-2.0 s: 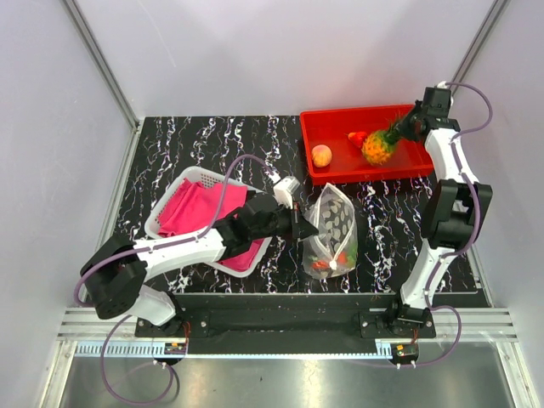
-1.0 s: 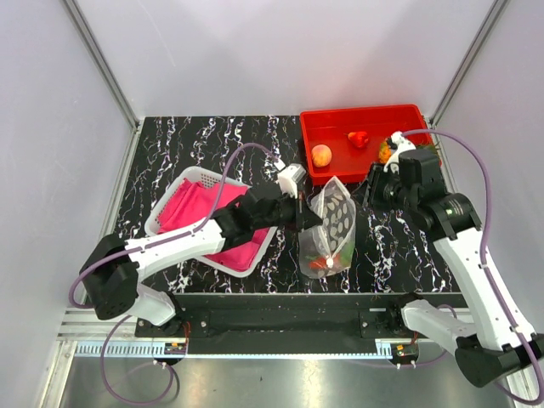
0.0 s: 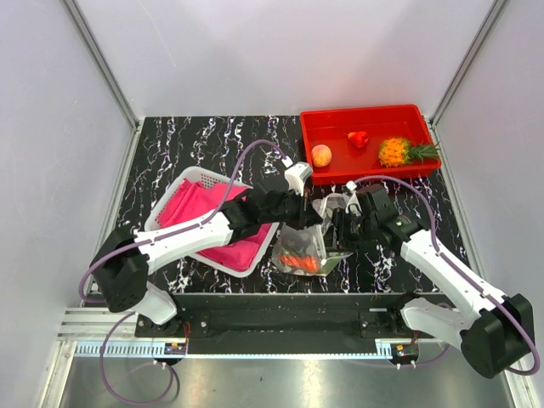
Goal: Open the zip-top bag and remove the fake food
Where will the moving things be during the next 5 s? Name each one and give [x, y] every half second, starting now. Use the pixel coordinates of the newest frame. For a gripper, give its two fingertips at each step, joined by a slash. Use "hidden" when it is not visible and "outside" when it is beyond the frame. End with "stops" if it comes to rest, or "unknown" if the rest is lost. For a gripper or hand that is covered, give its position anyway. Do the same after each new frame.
toy carrot: [303, 263] [294, 257] [295, 256] [295, 255] [295, 254] [298, 253] [301, 253] [303, 253] [338, 247] [359, 174] [360, 144]
robot's left gripper: [322, 220]/[322, 220] [325, 226]/[325, 226] [332, 235]/[332, 235] [332, 239]/[332, 239] [333, 243]/[333, 243] [329, 246]/[329, 246] [326, 249]/[326, 249] [326, 247]/[326, 247] [319, 239]/[319, 239] [320, 241]/[320, 241] [324, 241]/[324, 241]
robot's right gripper: [318, 247]/[325, 249] [311, 265]/[322, 269] [316, 261]/[323, 264] [317, 261]/[325, 264] [313, 260]/[322, 264] [324, 257]/[324, 258] [321, 251]/[332, 254] [327, 251]/[327, 251] [341, 227]/[341, 227] [355, 150]/[355, 150] [354, 126]/[373, 131]

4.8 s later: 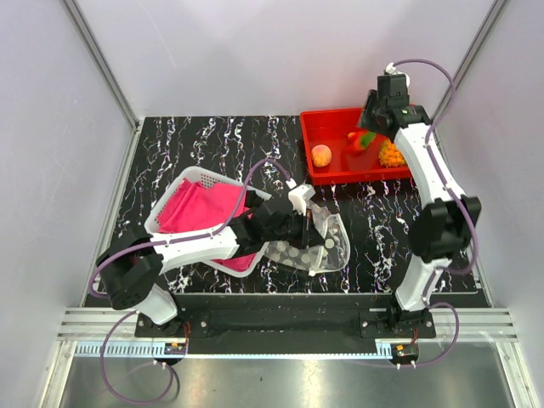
clear polka-dot zip-top bag: [309, 241] [309, 241] [309, 241] [309, 242] [308, 246] [308, 248] [308, 248] [309, 249] [310, 253] [308, 255] [305, 261]
robot's left gripper: [324, 241]/[324, 241] [325, 241]/[325, 241] [323, 242]/[323, 242] [325, 241]/[325, 241] [327, 241]/[327, 241] [333, 241]/[333, 241] [333, 241]/[333, 241] [330, 241]/[330, 241] [330, 244]/[330, 244] [336, 245]/[336, 245] [335, 246]/[335, 246]
robot's right gripper: [361, 123]/[372, 127] [351, 167]/[370, 174] [347, 237]/[363, 241] [329, 249]/[336, 254] [317, 236]/[327, 243] [304, 234]/[316, 243] [300, 236]/[310, 244] [312, 233]/[313, 234] [307, 235]/[316, 240] [303, 243]/[316, 251] [297, 254]/[310, 261]

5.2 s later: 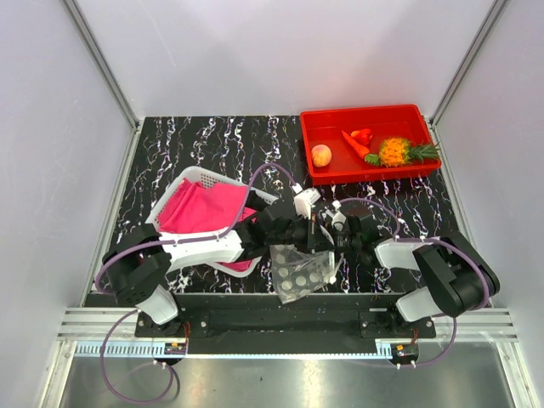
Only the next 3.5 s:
clear polka-dot zip-top bag: [304, 263] [303, 266] [312, 256] [303, 255] [304, 255] [315, 234] [314, 230] [314, 227]
dark purple toy fruit: hidden hidden hidden [328, 240] [355, 175] [352, 138] [342, 138] [339, 133]
robot's left gripper: [334, 248]/[334, 248] [329, 252]/[329, 252] [328, 242]/[328, 242] [311, 241]/[311, 241] [315, 243]/[315, 243] [337, 222]/[337, 222] [323, 225]/[340, 231] [302, 234]/[320, 245]
robot's right gripper: [296, 255]/[309, 261] [296, 253]/[303, 256] [314, 237]/[325, 241] [329, 232]/[340, 235] [353, 160]/[368, 163] [352, 128]/[365, 130] [336, 134]/[352, 136] [335, 144]/[359, 152]

